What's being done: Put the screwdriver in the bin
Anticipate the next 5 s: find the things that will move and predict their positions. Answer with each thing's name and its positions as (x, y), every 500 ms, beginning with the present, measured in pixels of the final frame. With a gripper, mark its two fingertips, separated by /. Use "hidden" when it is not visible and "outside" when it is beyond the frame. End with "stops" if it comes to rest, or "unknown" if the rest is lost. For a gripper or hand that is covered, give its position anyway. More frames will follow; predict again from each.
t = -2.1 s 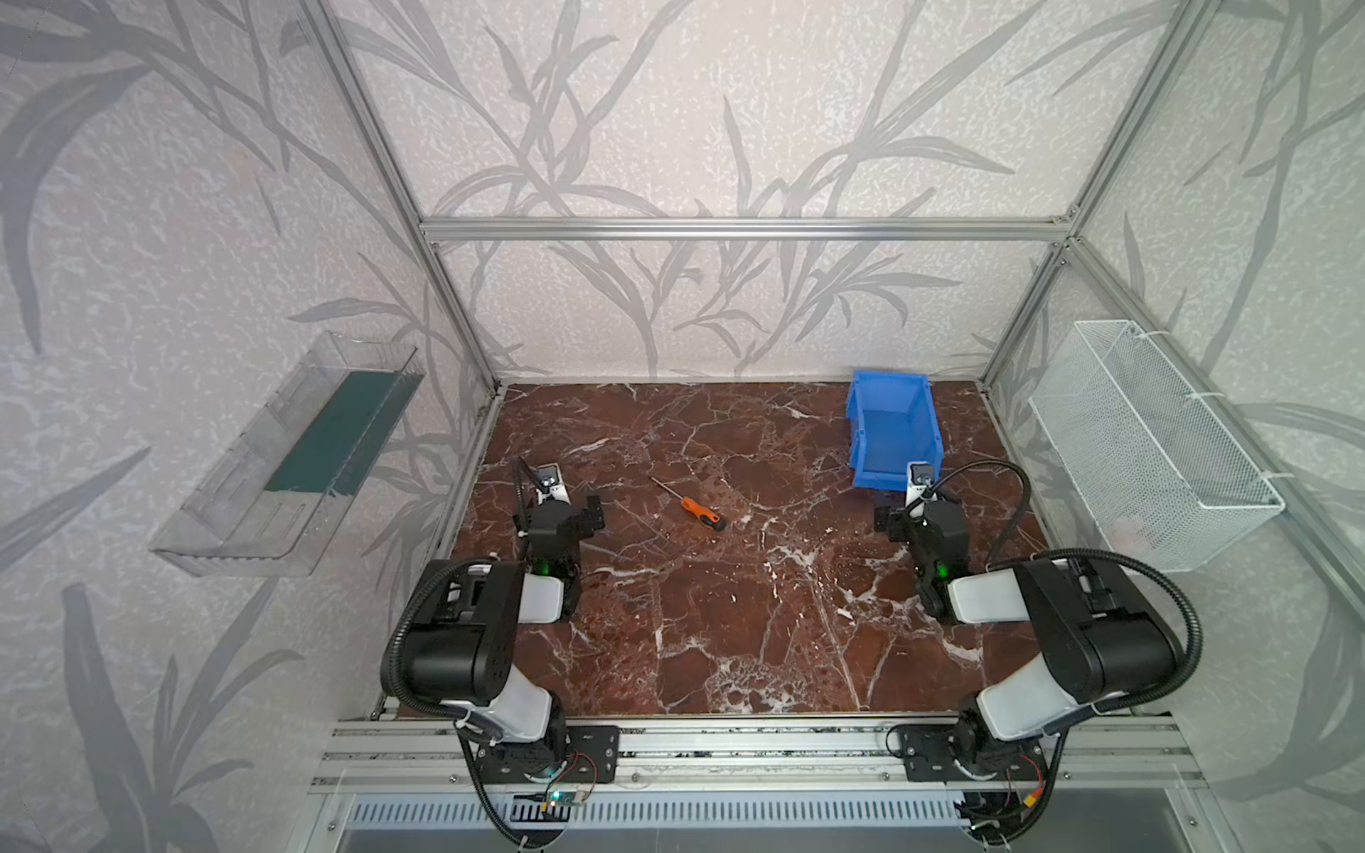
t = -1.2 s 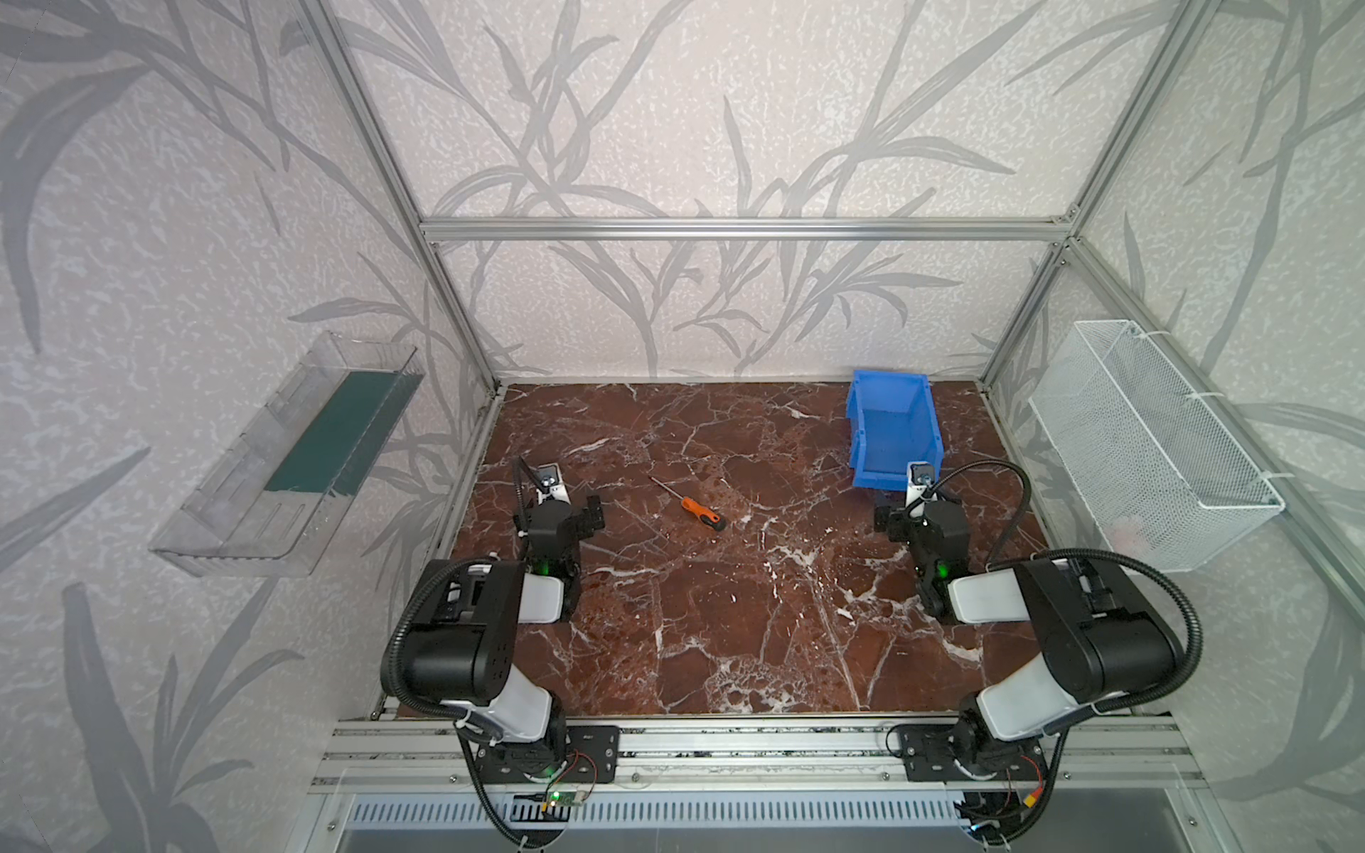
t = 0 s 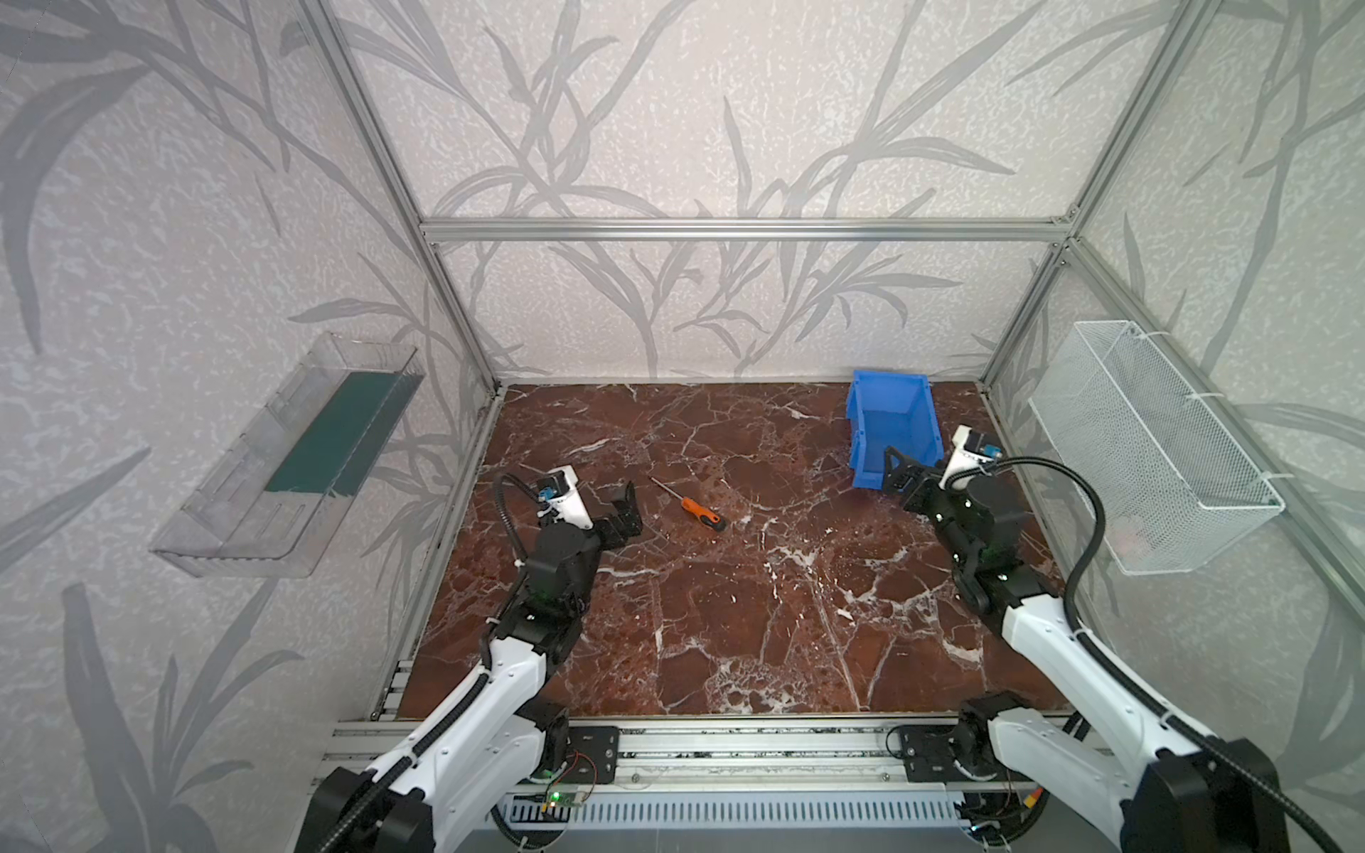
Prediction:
orange-handled screwdriver: (691, 503) (691, 503) (692, 502) (697, 499) (716, 499) (781, 455) (909, 416) (889, 437) (884, 440) stops
left gripper: (580, 486)/(631, 484) (616, 517)/(645, 512) (619, 522)/(645, 520) (641, 517)/(665, 517) (652, 509)/(677, 510) (703, 484)/(726, 486) (793, 450)/(815, 454) (845, 437)/(864, 446) (843, 438)/(861, 447) stops
right gripper: (887, 450)/(941, 454) (725, 508)/(753, 487) (692, 529)/(710, 500) (697, 516)/(712, 505) (717, 516)/(732, 505) (783, 481)/(798, 474) (900, 444)/(917, 444) (881, 454)/(896, 450) (875, 455)/(890, 449) (869, 456)/(884, 448) (868, 452)/(889, 431)

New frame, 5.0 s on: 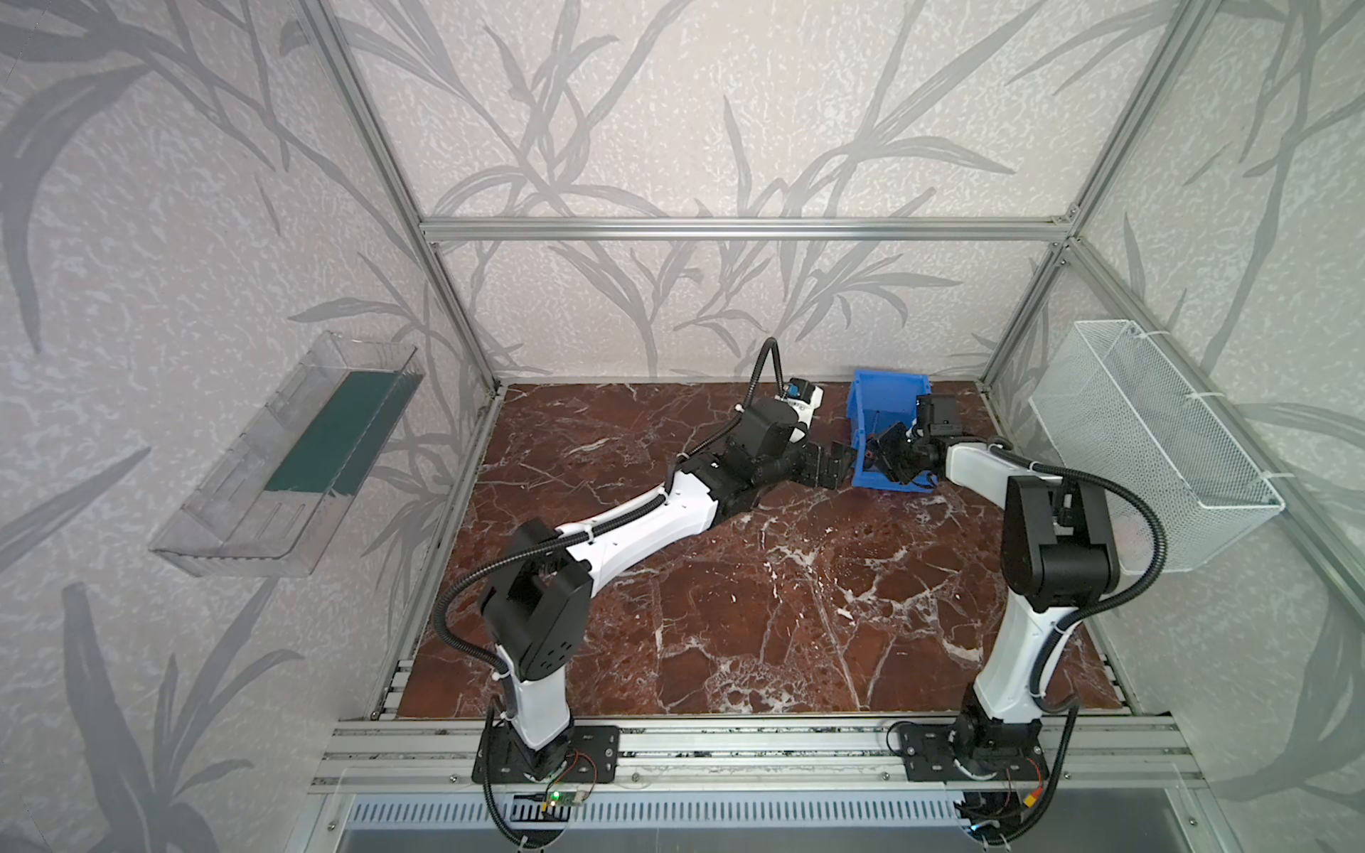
left gripper: (836, 444)/(853, 452) (831, 442)/(850, 449) (768, 426)/(789, 426) (610, 455)/(654, 447) (529, 516)/(596, 501) (517, 529)/(590, 508) (518, 528)/(593, 508) (520, 527)/(596, 508) (514, 512)/(589, 493) stops
right gripper: (868, 452)/(889, 431) (877, 411)/(911, 393) (915, 405)/(951, 398) (901, 464)/(952, 462) (889, 510)/(952, 502) (887, 514)/(952, 506) (880, 515)/(947, 506) (873, 516)/(942, 507) (872, 516)/(943, 508) (868, 520)/(938, 512) (879, 510)/(949, 503)

